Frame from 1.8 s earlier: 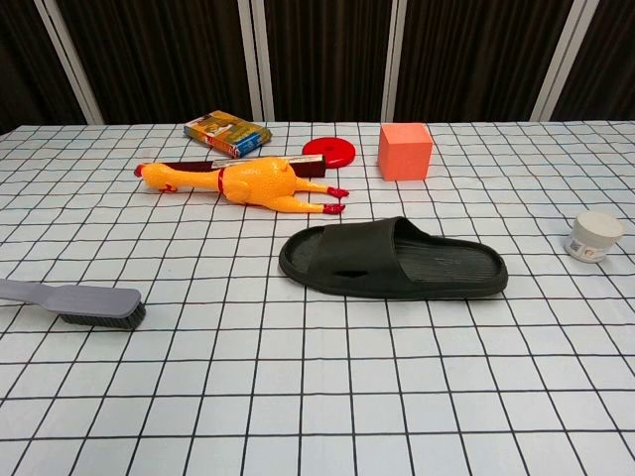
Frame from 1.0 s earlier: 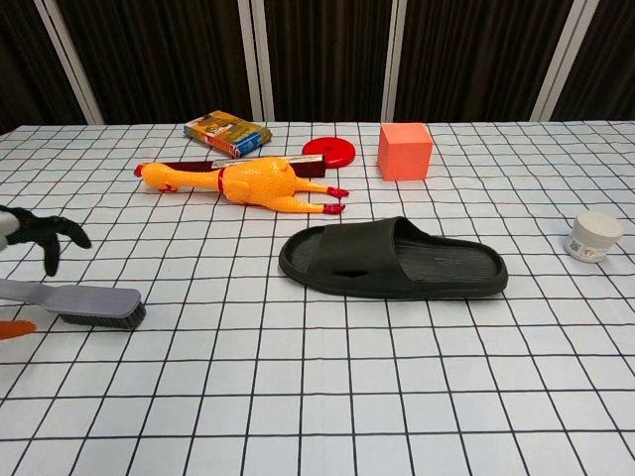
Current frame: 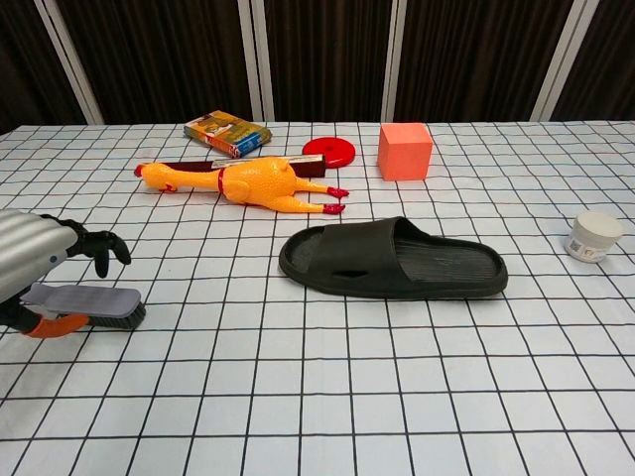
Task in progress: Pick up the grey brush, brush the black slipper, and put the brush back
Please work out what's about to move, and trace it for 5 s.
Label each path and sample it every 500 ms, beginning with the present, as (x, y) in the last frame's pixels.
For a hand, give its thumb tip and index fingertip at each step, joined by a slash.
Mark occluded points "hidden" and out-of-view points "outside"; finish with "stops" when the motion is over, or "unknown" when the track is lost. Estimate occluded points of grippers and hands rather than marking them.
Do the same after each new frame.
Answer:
grey brush: (69, 302) (69, 302) (68, 304) (67, 309) (65, 288) (72, 258) (139, 188) (226, 196) (270, 201) (289, 200) (306, 218)
left robot hand: (88, 318)/(128, 263) (90, 321)/(129, 269) (91, 325)/(123, 283) (95, 325)/(118, 293) (92, 303)/(114, 271) (98, 272)/(119, 240) (170, 202)/(188, 172) (258, 207)/(273, 182) (301, 212)/(315, 188) (320, 212)/(334, 186) (338, 228)/(352, 205)
right robot hand: outside outside outside outside outside outside (605, 264)/(534, 203) (473, 306)/(420, 263) (423, 310)/(383, 263) (403, 296)/(365, 248) (406, 302)/(368, 256)

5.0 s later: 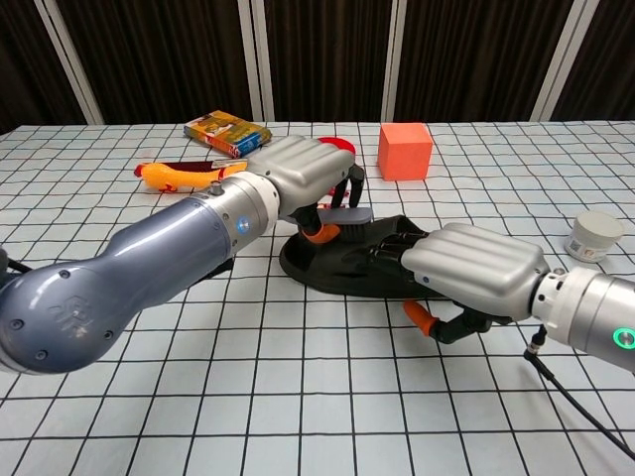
grey brush: (308, 219) (354, 218) (339, 218) (315, 215) (355, 225) (373, 222) (347, 209) (305, 190) (184, 209) (106, 253) (77, 284)
black slipper: (393, 260) (410, 275) (415, 277) (414, 277) (434, 289) (432, 289) stops
left robot hand: (339, 229)/(353, 206) (384, 229)/(399, 206) (369, 228)/(384, 204) (346, 224)/(361, 203) (384, 235)/(400, 215) (402, 232)/(417, 210) (374, 219)/(392, 197) (333, 200)/(352, 177) (211, 223)/(236, 200) (126, 270)/(154, 247) (108, 305)/(157, 248)
right robot hand: (406, 302)/(368, 257) (405, 308)/(367, 263) (409, 308)/(370, 264) (406, 313)/(368, 266) (413, 311)/(376, 264) (414, 312)/(376, 266) (412, 315)/(373, 268) (436, 299)/(380, 248) (589, 213)/(532, 153) outside outside

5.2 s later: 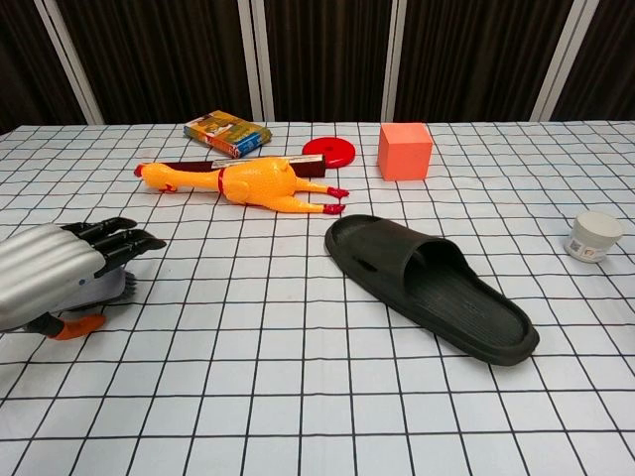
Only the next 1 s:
grey brush: (67, 296) (62, 350) (62, 350)
left robot hand: (105, 318)/(165, 244) (69, 296)/(134, 153) outside

